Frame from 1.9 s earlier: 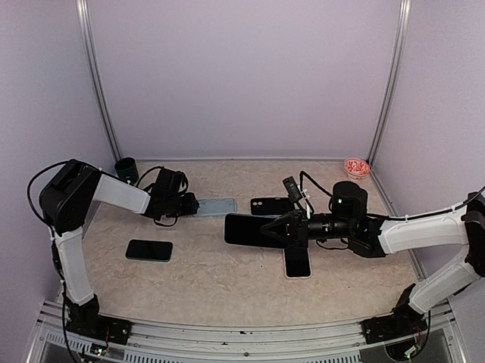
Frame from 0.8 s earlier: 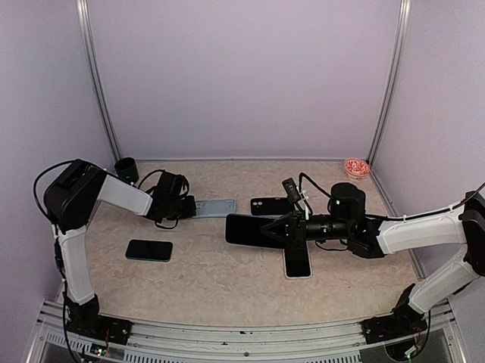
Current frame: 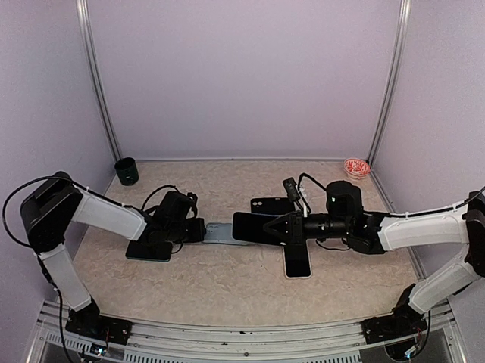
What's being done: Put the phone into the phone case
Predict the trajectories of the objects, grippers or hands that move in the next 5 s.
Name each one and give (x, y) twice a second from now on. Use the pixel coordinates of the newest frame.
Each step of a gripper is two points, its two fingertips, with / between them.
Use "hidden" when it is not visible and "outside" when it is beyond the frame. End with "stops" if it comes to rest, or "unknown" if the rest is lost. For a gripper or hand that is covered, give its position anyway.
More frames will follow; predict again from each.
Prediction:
black smartphone: (263, 229) (261, 229) (261, 233) (257, 241) (254, 248) (251, 250) stops
light blue phone case: (226, 234) (239, 245) (246, 255) stops
robot's left gripper: (204, 232)/(204, 231) (215, 241)/(215, 241) (220, 248)/(222, 248) (212, 242)/(227, 241) (207, 245)/(227, 240) (211, 248)/(231, 243) (217, 250)/(234, 245) (220, 251)/(238, 246) stops
robot's right gripper: (265, 226)/(266, 226) (264, 226)/(265, 226) (264, 230)/(265, 230) (260, 237)/(260, 238) (258, 244)/(258, 245) (256, 246)/(257, 246) (254, 247)/(255, 248) stops

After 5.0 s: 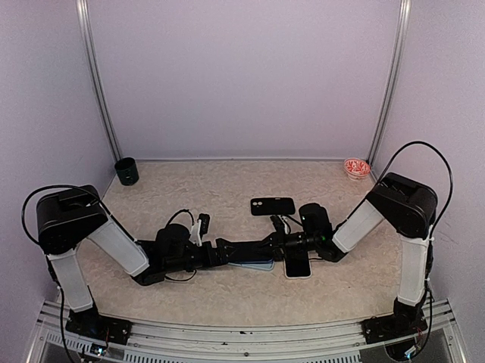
robot's left gripper: (222, 253)/(240, 248) (222, 253)/(241, 249) (223, 253)/(241, 249) (222, 252)/(240, 249) (220, 252)/(237, 248) (218, 250)/(234, 245) (226, 249)/(239, 246) (234, 249)/(242, 249) (238, 251)/(241, 251) stops

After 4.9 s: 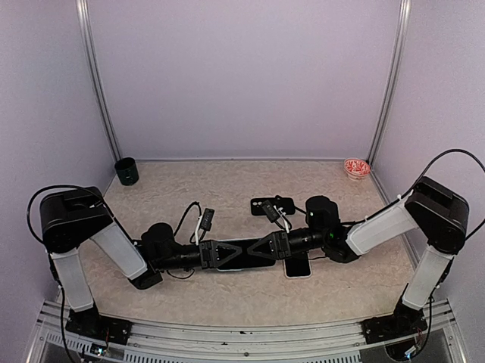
robot's right gripper: (248, 251)/(248, 251) (248, 249)/(249, 248) (252, 247)/(253, 246) (259, 248)/(260, 246) (267, 244)/(268, 242) (273, 241)/(274, 238) (281, 232)/(282, 229) (282, 246)/(283, 243) (280, 252)/(280, 250) (281, 253)/(280, 251) (280, 254)/(280, 254)

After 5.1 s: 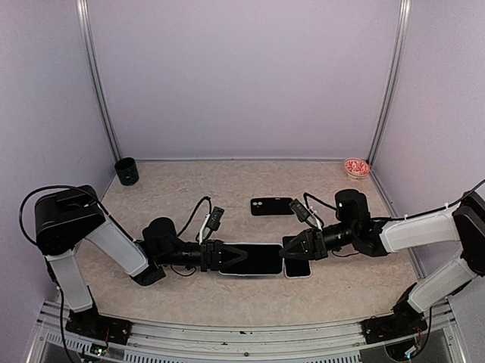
robot's right gripper: (280, 254)/(279, 254) (279, 253)/(279, 252) (277, 255)/(276, 253) (272, 261)/(272, 260) (271, 262)/(271, 261) (271, 259)/(273, 256) (273, 258)/(273, 258) (273, 253)/(275, 249) (277, 251)/(281, 238) (279, 251)/(287, 232) (276, 257)/(285, 233)

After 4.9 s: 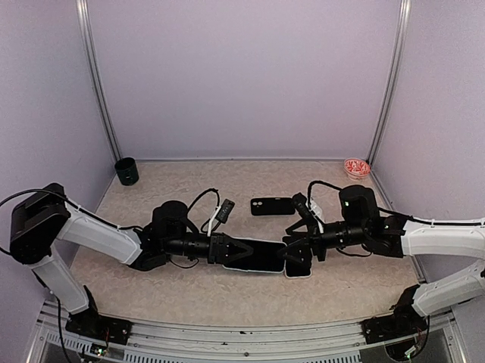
black smartphone: (255, 256) (255, 259) (257, 263) (258, 265) stops
light blue phone case: (255, 256) (255, 260) (257, 264) (258, 266) stops
robot's left gripper: (251, 251)/(252, 251) (252, 255)/(253, 256) (253, 259)/(254, 259) (255, 262)/(256, 262) (258, 263)/(259, 263) stops
robot's right gripper: (278, 254)/(287, 232) (271, 263)/(282, 236) (262, 284)/(272, 251) (251, 286)/(260, 251) (248, 283)/(259, 248) (251, 281)/(262, 250) (251, 282)/(262, 248) (251, 280)/(261, 251) (252, 282)/(263, 250) (258, 284)/(267, 254) (259, 285)/(267, 257)

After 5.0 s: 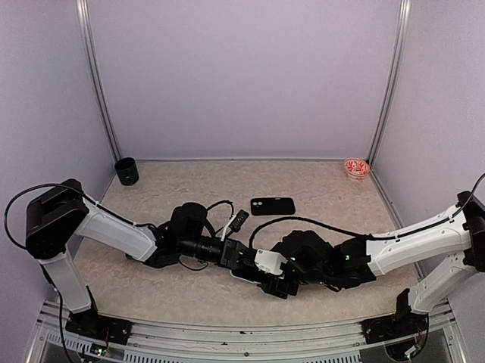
black smartphone: (261, 266) (253, 259) (240, 247) (237, 249) (242, 253) (246, 257) (249, 260) stops
light blue phone case: (261, 267) (253, 260) (240, 248) (237, 250) (242, 254) (246, 258) (249, 260) stops
robot's left gripper: (257, 261)/(261, 262) (230, 234)/(238, 234) (209, 226)/(219, 223) (198, 229)/(208, 226) (195, 229)/(205, 226) (193, 229)/(203, 225) (193, 229)/(203, 225) (192, 230)/(202, 226) (184, 230)/(199, 224) (158, 229)/(178, 215) (125, 239)/(146, 220)
robot's right gripper: (259, 284)/(267, 257) (253, 279)/(264, 253) (230, 258)/(252, 241) (224, 256)/(249, 247) (230, 250)/(256, 250) (236, 260)/(261, 261) (237, 258)/(263, 260) (236, 258)/(265, 260) (232, 246)/(265, 246) (222, 235)/(253, 224) (222, 243)/(252, 229)

